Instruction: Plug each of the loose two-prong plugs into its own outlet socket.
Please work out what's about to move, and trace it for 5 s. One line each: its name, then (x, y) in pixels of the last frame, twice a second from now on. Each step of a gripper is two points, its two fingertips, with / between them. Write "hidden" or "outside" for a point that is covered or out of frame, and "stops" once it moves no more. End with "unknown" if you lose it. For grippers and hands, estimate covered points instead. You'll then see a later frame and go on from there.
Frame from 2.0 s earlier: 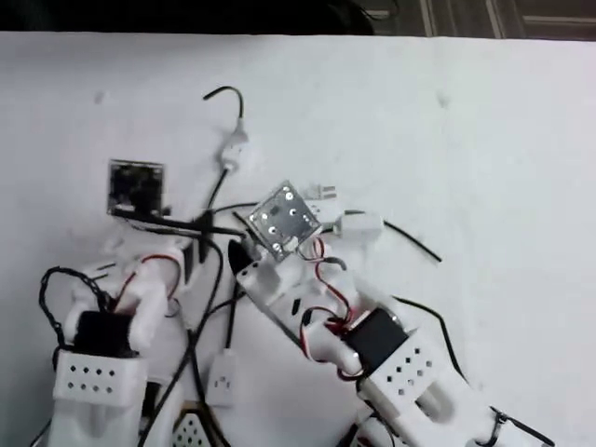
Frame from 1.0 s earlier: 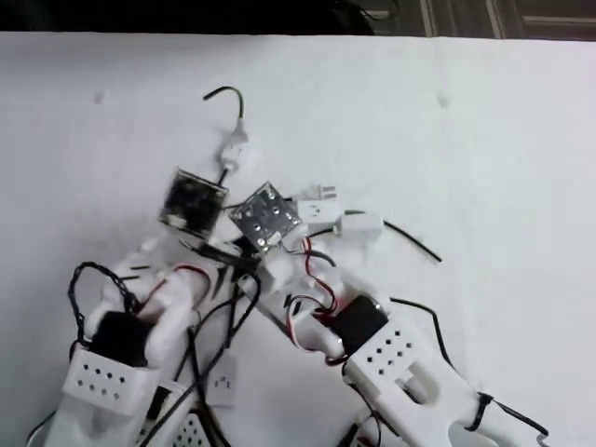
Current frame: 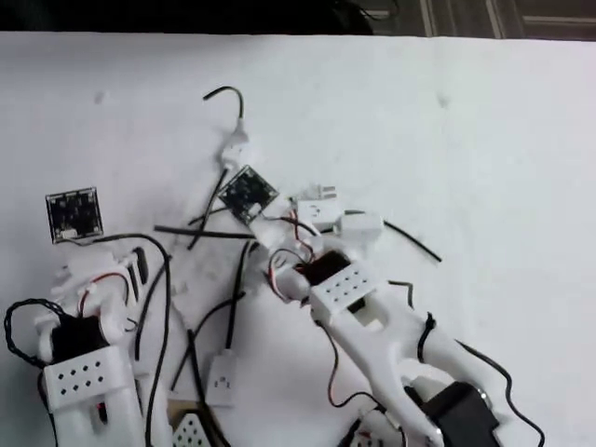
white two-prong plug with curved black cord: (231, 237) (223, 225) (216, 213) (207, 225) (209, 223) (219, 222) (227, 221) (212, 231) (213, 234) (225, 238) (238, 242)
left gripper: (110, 251)/(139, 248) (110, 251)/(139, 248) (110, 251)/(139, 248) (142, 217)/(179, 213) (190, 215)/(227, 225) (152, 217)/(189, 219) (107, 229)/(145, 227) (135, 203)/(174, 203) (187, 201)/(220, 214) (138, 236)/(169, 238) (89, 270)/(119, 262)
right gripper: (251, 245)/(264, 237) (249, 239)/(261, 231) (246, 234)/(258, 226) (234, 239)/(247, 230) (236, 240)/(249, 231) (243, 235)/(256, 226) (248, 233)/(261, 226) (235, 240)/(249, 230) (237, 242)/(250, 232) (245, 244)/(258, 235) (253, 246)/(265, 238)

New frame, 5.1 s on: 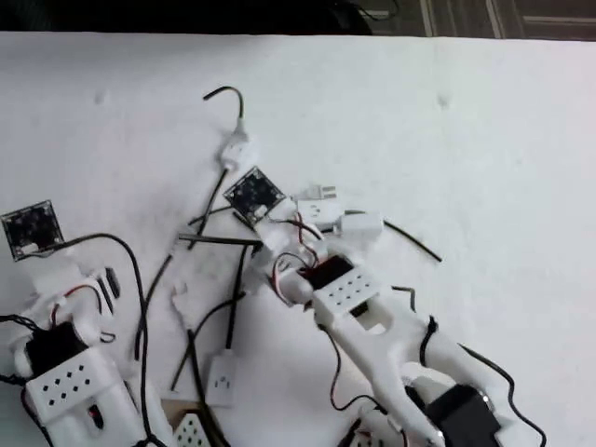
white two-prong plug with curved black cord: (240, 243) (236, 231) (238, 235) (264, 220) (254, 212) (258, 220) (260, 227) (264, 234) (276, 242) (269, 255) (257, 256)
white outlet socket with black cord: (237, 304) (237, 304) (237, 304) (237, 302) (237, 302) (237, 302) (237, 305) (237, 307) (237, 305) (237, 313) (238, 320)
right gripper: (254, 247)/(266, 238) (251, 241)/(263, 233) (254, 242)/(266, 234) (262, 239)/(274, 231) (258, 237)/(271, 228) (261, 237)/(274, 229) (261, 241)/(274, 232) (264, 244)/(277, 235) (270, 248)/(283, 239) (265, 259)/(278, 250) (264, 262)/(277, 252)

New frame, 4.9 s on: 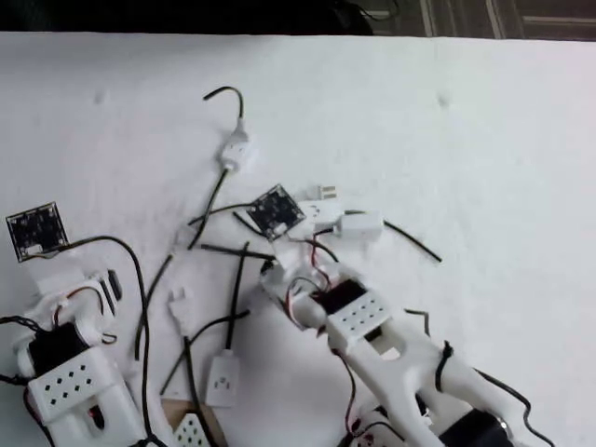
white two-prong plug with curved black cord: (260, 256) (243, 257) (227, 257) (210, 258) (210, 258) (210, 258) (210, 258) (210, 258) (210, 258) (210, 256) (234, 254)
left gripper: (81, 278)/(111, 270) (81, 278)/(111, 270) (81, 278)/(111, 270) (81, 278)/(111, 270) (81, 278)/(111, 270) (81, 279)/(111, 270) (84, 281)/(113, 273) (86, 283)/(114, 276) (90, 288)/(118, 283) stops
right gripper: (264, 262)/(277, 252) (262, 265)/(277, 252) (260, 268)/(277, 252) (258, 271)/(277, 252) (272, 259)/(294, 240) (282, 249)/(305, 230) (273, 248)/(294, 227) (264, 248)/(283, 225) (243, 257)/(258, 233) (236, 265)/(247, 247) (263, 266)/(273, 251)

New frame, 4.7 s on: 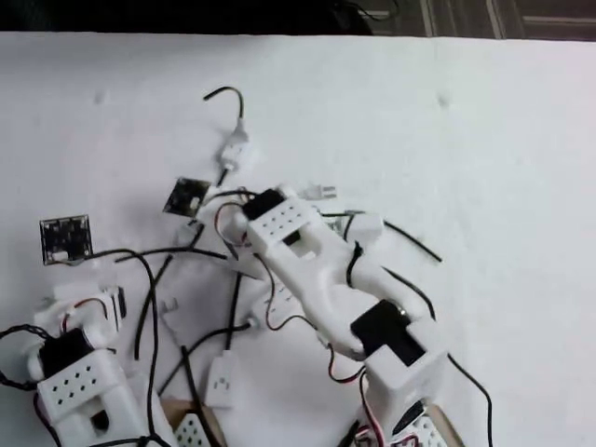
white two-prong plug with curved black cord: (210, 255) (250, 254) (290, 252) (315, 252) (316, 247) (315, 242) (306, 251) (298, 259) (292, 249) (291, 210) (268, 177)
joined white plug and socket with black cords: (233, 156) (242, 155) (252, 153) (258, 152) stops
left gripper: (93, 291)/(120, 287) (93, 291)/(120, 287) (93, 291)/(120, 287) (93, 291)/(121, 288) (94, 291)/(122, 288) (94, 291)/(121, 287) (94, 291)/(121, 287) (94, 291)/(121, 287) (94, 290)/(121, 286) (93, 290)/(120, 285) (78, 229)/(120, 217)
right gripper: (238, 266)/(249, 251) (280, 265)/(290, 251) (322, 264)/(331, 251) (346, 267)/(355, 254) (345, 262)/(353, 249) (342, 251)/(351, 239) (335, 260)/(343, 248) (327, 269)/(335, 257) (322, 264)/(331, 252) (320, 237)/(331, 226) (299, 235)/(313, 225)

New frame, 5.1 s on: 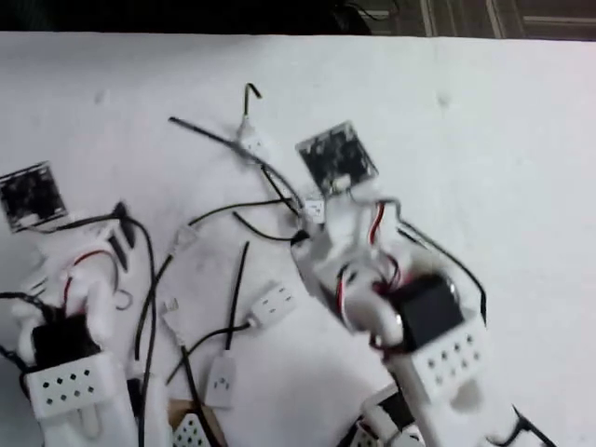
white two-prong plug with curved black cord: (264, 170) (253, 213) (244, 249) (235, 260) (228, 275) (242, 274) (258, 272) (264, 274) (260, 281) (265, 288) (266, 301)
left gripper: (74, 216)/(120, 202) (165, 228)/(210, 233) (245, 245)/(281, 260) (249, 253)/(261, 258) (210, 230)/(227, 240) (210, 245)/(225, 255) (175, 261)/(194, 267) (126, 274)/(151, 277) (133, 277)/(157, 284) stops
right gripper: (294, 235)/(309, 225) (283, 251)/(298, 241) (273, 265)/(288, 254) (259, 274)/(276, 262) (244, 283)/(264, 271) (268, 271)/(285, 261) (280, 268)/(295, 259) (273, 277)/(287, 267) (268, 284)/(282, 274) (272, 291)/(286, 280) (277, 298)/(289, 288)

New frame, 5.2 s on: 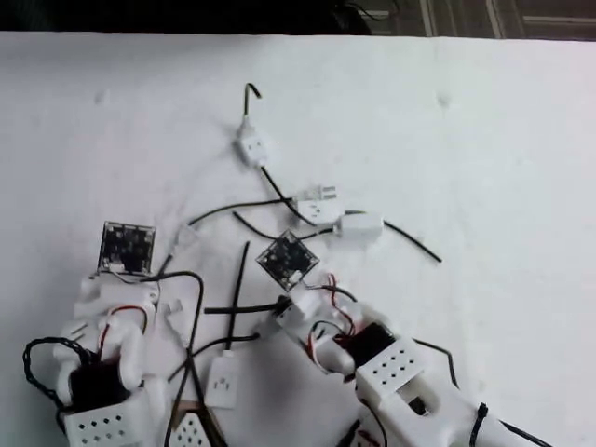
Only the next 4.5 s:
white two-prong plug with curved black cord: (265, 307) (271, 309) (274, 300) (264, 304) (261, 305) (257, 291) (237, 246) (200, 191) (164, 136) (174, 88)
white outlet socket with black cord: (247, 332) (248, 331) (249, 329) (249, 329) (249, 329) (247, 327) (237, 302) (218, 247) (199, 193) (189, 149)
white two-prong plug with straight black cord: (189, 353) (189, 353) (190, 352) (192, 352) (193, 352) (194, 351) (196, 344) (200, 334) (203, 323) (204, 321)
left gripper: (133, 277)/(157, 284) (133, 277)/(157, 284) (166, 267)/(189, 275) (249, 301)/(256, 324) (282, 313)/(283, 346) (281, 310)/(285, 344) (268, 281)/(277, 312) (240, 216)/(248, 245) (212, 151)/(218, 178) (212, 112)/(224, 133)
right gripper: (278, 300)/(291, 291) (283, 308)/(295, 298) (276, 306)/(290, 291) (354, 277)/(379, 270) (393, 264)/(420, 261) (408, 262)/(433, 261) (419, 259)/(445, 259) (418, 260)/(444, 260) (416, 261)/(443, 261) (407, 264)/(433, 263)

